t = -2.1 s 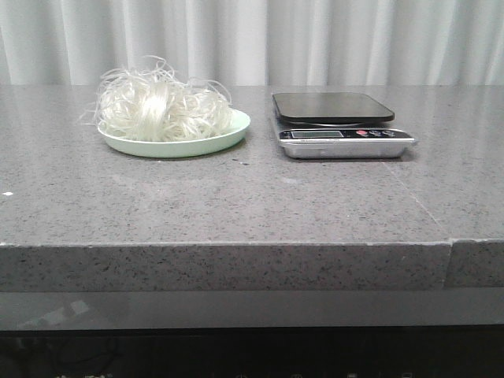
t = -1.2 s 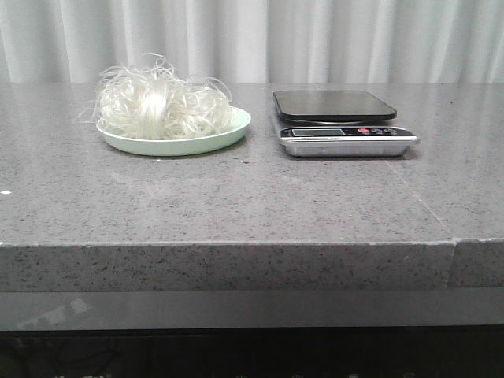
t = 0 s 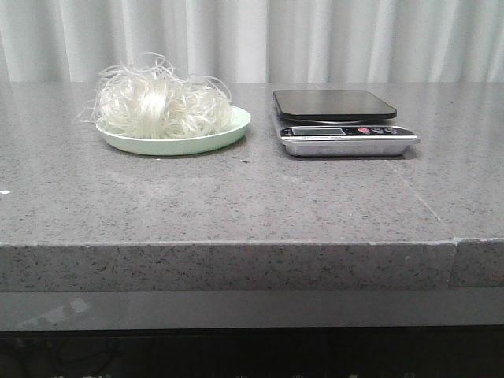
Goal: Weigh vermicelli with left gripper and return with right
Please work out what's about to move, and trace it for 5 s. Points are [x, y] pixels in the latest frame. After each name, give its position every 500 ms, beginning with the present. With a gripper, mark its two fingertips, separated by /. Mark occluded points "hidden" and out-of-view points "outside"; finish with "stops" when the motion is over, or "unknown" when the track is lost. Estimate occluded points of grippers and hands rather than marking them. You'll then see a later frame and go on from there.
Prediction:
white vermicelli bundle: [161, 109] [161, 109] [161, 109] [162, 109] [166, 109] [170, 104] [271, 7] [340, 68] [335, 76] stops
left gripper: outside outside [66, 49]/[123, 54] [123, 84]/[169, 90] [147, 98]/[173, 105] [153, 82]/[173, 87] outside [327, 28]/[345, 31] [315, 20]/[357, 24] outside outside

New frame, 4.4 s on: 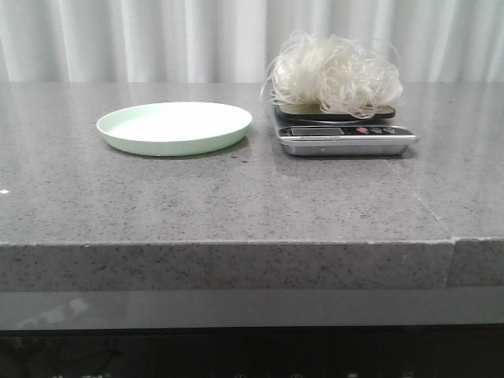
white vermicelli bundle: [335, 76] [335, 76] [335, 76] [335, 76] [335, 76] [335, 78] [335, 79] [308, 0] [187, 1] [169, 106] [165, 108]
right gripper: outside outside outside outside [324, 28]/[381, 30] [304, 60]/[349, 57] [313, 65]/[339, 61] outside outside [152, 67]/[187, 65] outside

